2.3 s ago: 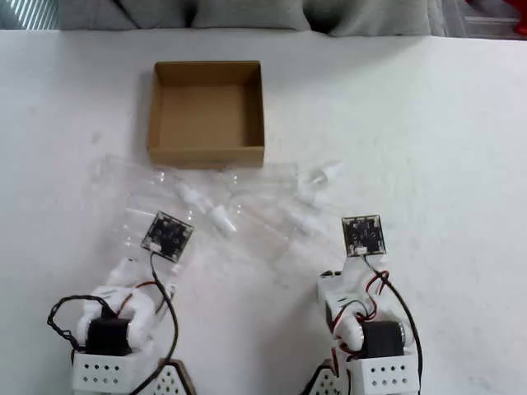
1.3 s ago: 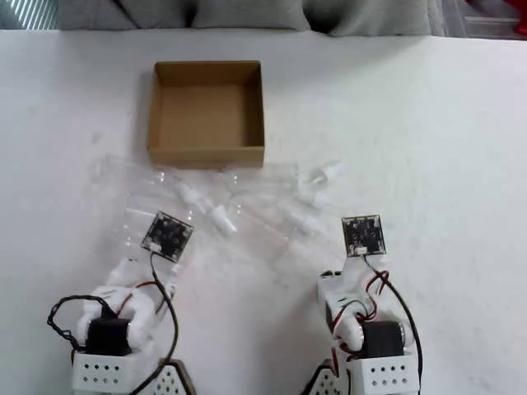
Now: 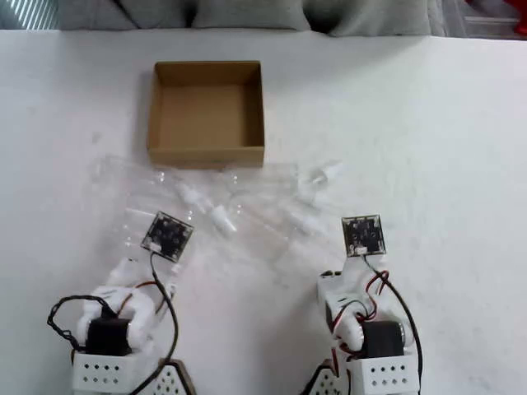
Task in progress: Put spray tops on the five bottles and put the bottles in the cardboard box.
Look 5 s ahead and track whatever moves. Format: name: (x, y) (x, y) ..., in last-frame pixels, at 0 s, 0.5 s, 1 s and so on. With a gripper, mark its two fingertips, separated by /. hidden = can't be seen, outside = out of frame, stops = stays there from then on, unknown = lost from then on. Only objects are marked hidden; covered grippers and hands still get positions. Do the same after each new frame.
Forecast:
clear plastic bottle: (154, 242) (154, 242) (154, 242) (154, 242) (154, 242) (154, 242) (153, 243) (152, 244) (151, 245) (146, 251) (138, 260)
left gripper: (148, 265)/(156, 268) (148, 265)/(156, 268) (146, 256)/(154, 259) (138, 248)/(156, 251) (129, 241)/(157, 243) (120, 233)/(159, 235) (120, 235)/(164, 236) (123, 238)/(169, 239) (124, 242)/(173, 243) (114, 249)/(165, 245) (106, 259)/(157, 251)

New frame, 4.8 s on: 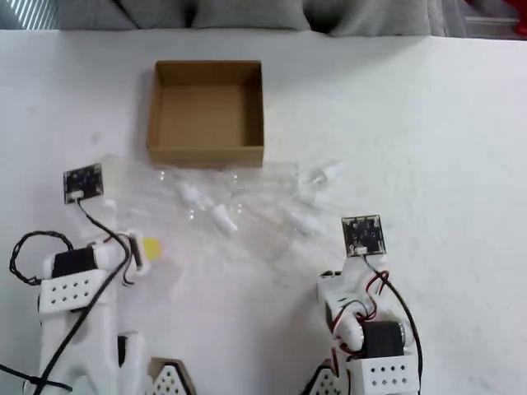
clear plastic bottle: (142, 256) (131, 267) (118, 277) (114, 272) (81, 254) (72, 250) (66, 249) (68, 245) stops
left gripper: (109, 253)/(160, 247) (102, 267)/(154, 258) (101, 284)/(148, 271) (98, 275)/(140, 264) (61, 243)/(99, 235) (54, 241)/(93, 231) (46, 245)/(90, 232) (41, 239)/(98, 222) (35, 236)/(97, 218) (28, 235)/(92, 217) (14, 236)/(78, 216)

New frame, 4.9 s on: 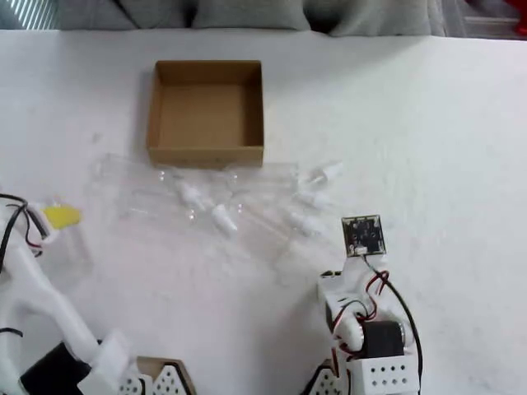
left gripper: (16, 235)/(81, 216) (10, 240)/(70, 216) (21, 240)/(77, 216) (25, 233)/(72, 211) (32, 235)/(74, 215) (36, 237)/(77, 217) (37, 233)/(76, 214) (39, 232)/(80, 212) (41, 233)/(86, 211) (43, 232)/(89, 209) (44, 232)/(89, 208)

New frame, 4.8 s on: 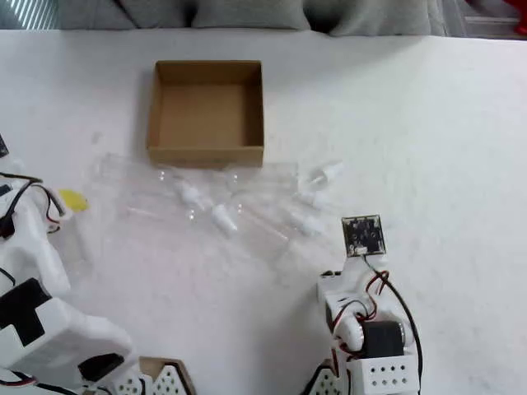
clear plastic bottle: (66, 244) (66, 244) (66, 244) (66, 244) (65, 238) (62, 242) (62, 247) (77, 253) (98, 258) stops
left gripper: (43, 230)/(88, 206) (45, 234)/(91, 211) (46, 235)/(93, 214) (50, 233)/(88, 217) (52, 227)/(90, 213) (57, 231)/(96, 225) (61, 236)/(104, 235) (63, 239)/(113, 235) (65, 246)/(120, 230) (71, 250)/(122, 225) (78, 251)/(124, 227)

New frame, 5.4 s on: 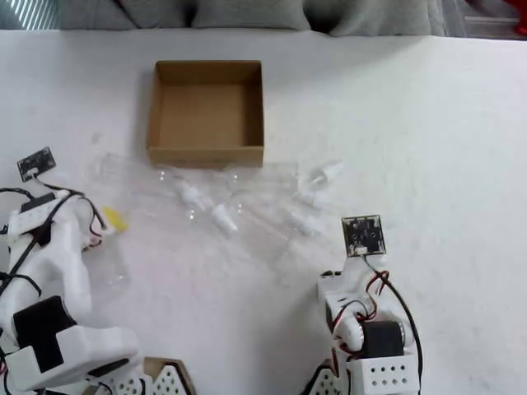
clear plastic bottle: (103, 258) (100, 260) (97, 263) (95, 266) (95, 268) (96, 268) (96, 268) (96, 268) (96, 268) (96, 268) (80, 241)
left gripper: (83, 250)/(126, 229) (83, 248)/(119, 234) (83, 247)/(119, 238) (84, 247)/(121, 242) (86, 249)/(124, 244) (87, 249)/(124, 244) (87, 249)/(125, 244) (87, 249)/(125, 244) (87, 249)/(125, 244) (87, 249)/(125, 244) (67, 223)/(107, 218)
right gripper: (328, 272)/(338, 272) (330, 272)/(340, 272) (337, 244)/(347, 243) (335, 226)/(343, 223) (317, 230)/(326, 225) (307, 233)/(318, 222) (303, 235)/(318, 217) (304, 235)/(318, 216) (302, 235)/(314, 218) (321, 219)/(333, 204) (307, 198)/(323, 186)

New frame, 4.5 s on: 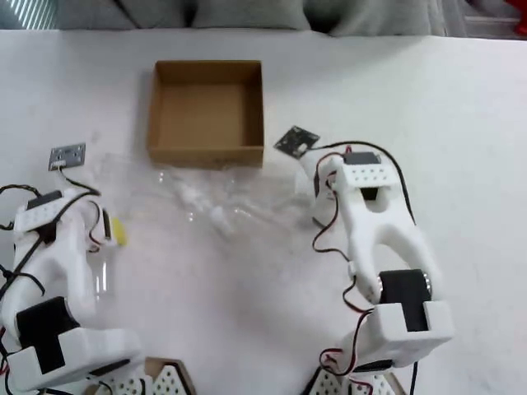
clear plastic bottle: (96, 268) (80, 241) (63, 213) (46, 186) (42, 181) (51, 176) (109, 170) (147, 170) (156, 170) stops
white spray top: hidden hidden hidden (290, 153) (254, 133) (211, 110) (144, 69) (123, 36) (137, 24) stops
left gripper: (87, 249)/(125, 244) (67, 223)/(107, 218) (47, 197)/(89, 191) (27, 171)/(72, 165) (20, 166)/(66, 155) (26, 160)/(73, 145) (87, 151)/(132, 145) (129, 150)/(172, 158) (137, 150)/(182, 156) stops
right gripper: (321, 219)/(333, 204) (307, 198)/(323, 186) (293, 178)/(313, 168) (278, 157)/(303, 150) (236, 133)/(267, 121) (187, 107)/(223, 90) (117, 66)/(155, 48) (95, 31)/(135, 16) (111, 18)/(149, 7) (116, 17)/(154, 7) (116, 18)/(154, 9)

